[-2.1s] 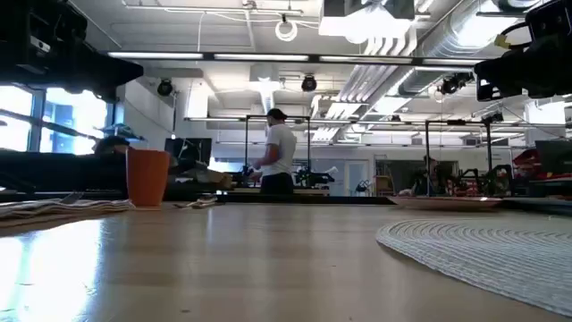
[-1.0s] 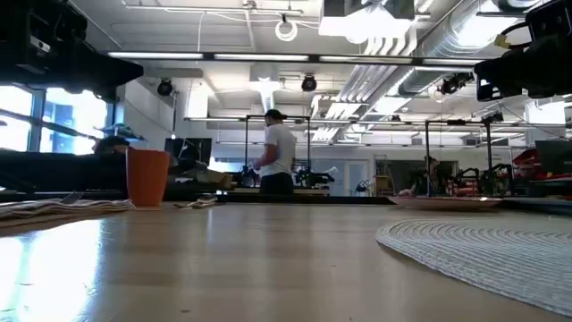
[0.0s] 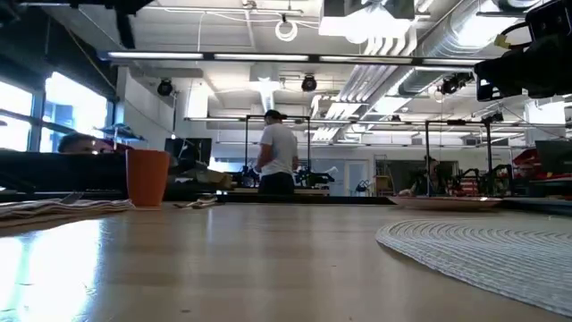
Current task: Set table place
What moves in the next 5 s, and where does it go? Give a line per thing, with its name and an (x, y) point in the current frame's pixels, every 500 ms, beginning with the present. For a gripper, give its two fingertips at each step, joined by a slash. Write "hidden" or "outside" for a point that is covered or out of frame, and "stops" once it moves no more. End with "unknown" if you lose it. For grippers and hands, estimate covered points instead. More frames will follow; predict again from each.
silver fork: (47, 200) (47, 200) (47, 200) (47, 200) (46, 199) (63, 177) (168, 113) (265, 156) (249, 190) (241, 205) (239, 203)
left gripper: (130, 48)/(133, 48) (111, 100)/(115, 99) (30, 157)/(50, 156) (7, 193)/(52, 191) (8, 204)/(38, 201) (45, 181)/(53, 180) (169, 116)/(175, 115) (267, 154)/(272, 153) (251, 189)/(257, 187) (243, 203)/(248, 203) (238, 196)/(249, 194)

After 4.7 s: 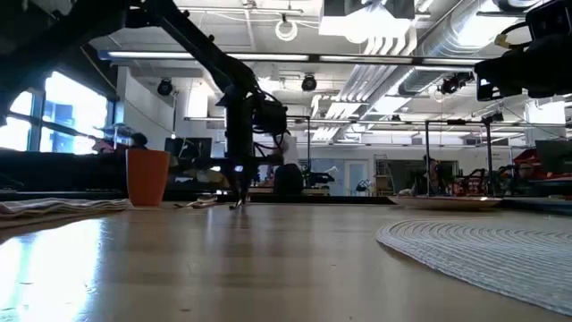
pale pink cloth napkin: (49, 210) (49, 210) (49, 210) (49, 210) (49, 210) (49, 210) (70, 205) (90, 200) (112, 204) (125, 215) (123, 214)
left gripper: (240, 203)/(244, 203) (238, 191)/(252, 188) (169, 153)/(188, 154) (79, 148)/(104, 152) (0, 177)/(11, 182) (0, 213)/(0, 212) (25, 192)/(29, 191) (50, 171)/(57, 170) (53, 179)/(65, 178) (34, 199)/(49, 199) (45, 182)/(58, 182)

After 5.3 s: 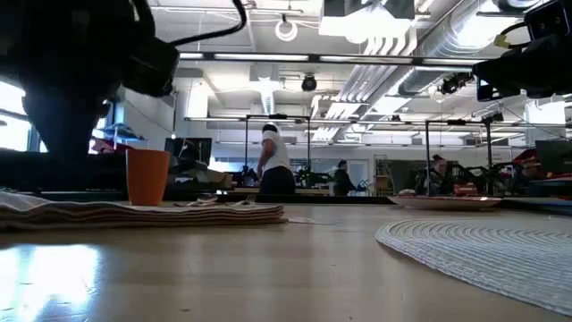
pale pink cloth napkin: (123, 214) (123, 214) (123, 214) (123, 214) (128, 208) (135, 198) (143, 188) (173, 154) (171, 182) (160, 208) (159, 207)
left gripper: (64, 182)/(73, 182) (79, 202)/(87, 203) (108, 195)/(119, 198) (111, 202)/(118, 203) (122, 185)/(130, 186) (133, 165)/(140, 166) (143, 145)/(150, 146) (180, 58)/(186, 59) (172, 105)/(180, 107) (128, 163)/(144, 156) (117, 146)/(136, 138)
right gripper: (472, 67)/(472, 71) (472, 67)/(472, 71) (472, 67)/(472, 71) (472, 67)/(472, 71) (472, 67)/(472, 71) (472, 67)/(472, 71) (472, 67)/(472, 71) (472, 67)/(472, 71) (472, 67)/(472, 71) (464, 71)/(464, 74) (429, 56)/(430, 59)

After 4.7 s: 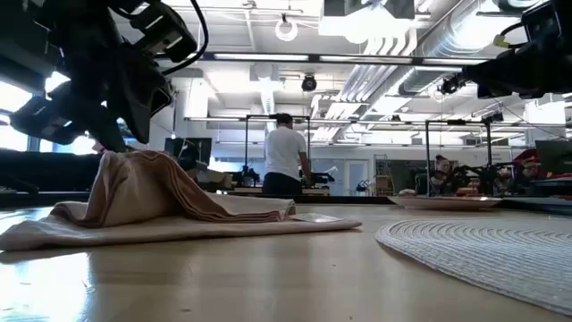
pale pink cloth napkin: (159, 207) (159, 207) (159, 207) (159, 207) (159, 207) (161, 207) (166, 209) (170, 211) (176, 205) (225, 132) (229, 112)
left gripper: (123, 155)/(145, 143) (112, 139)/(131, 135) (101, 124)/(117, 127) (66, 114)/(82, 116) (60, 131)/(77, 132) (97, 169)/(112, 173) (99, 184)/(113, 190) (106, 197)/(119, 202) (145, 169)/(153, 170) outside outside
right gripper: (459, 73)/(459, 77) (409, 44)/(411, 47) (359, 14)/(363, 18) (260, 81)/(265, 84) (219, 137)/(226, 141) (289, 98)/(297, 103) (320, 83)/(325, 86) (346, 72)/(351, 74) (357, 67)/(362, 69) (361, 27)/(365, 28) (332, 13)/(337, 15)

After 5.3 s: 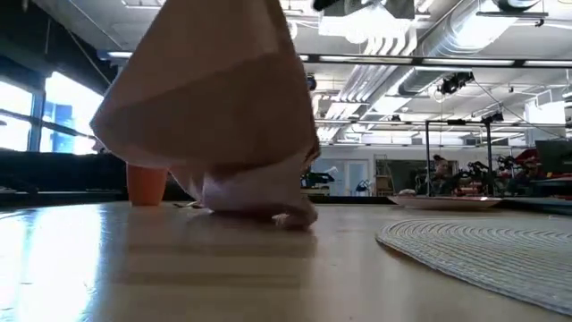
pale pink cloth napkin: (219, 115) (193, 123) (167, 132) (157, 129) (182, 112) (206, 95) (176, 99) (132, 108) (107, 111) (137, 102) (126, 100)
right gripper: (314, 7)/(318, 9) (288, 2)/(285, 33) (250, 54)/(257, 72) (228, 94)/(236, 107) outside outside outside (202, 41)/(222, 68) (182, 72)/(194, 83) (210, 43)/(216, 45) outside

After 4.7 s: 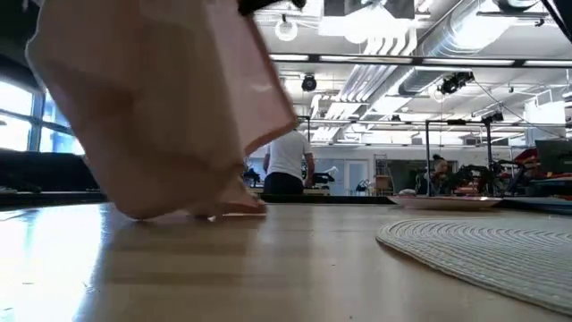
pale pink cloth napkin: (161, 97) (103, 103) (96, 109) (92, 115) (102, 109) (186, 59) (147, 86) (108, 114) (81, 135) (82, 136) (83, 129)
right gripper: (239, 11)/(243, 13) outside outside (164, 123)/(202, 138) (200, 129)/(207, 129) (301, 38)/(307, 39) outside outside outside (136, 42)/(165, 59) (155, 22)/(173, 31)

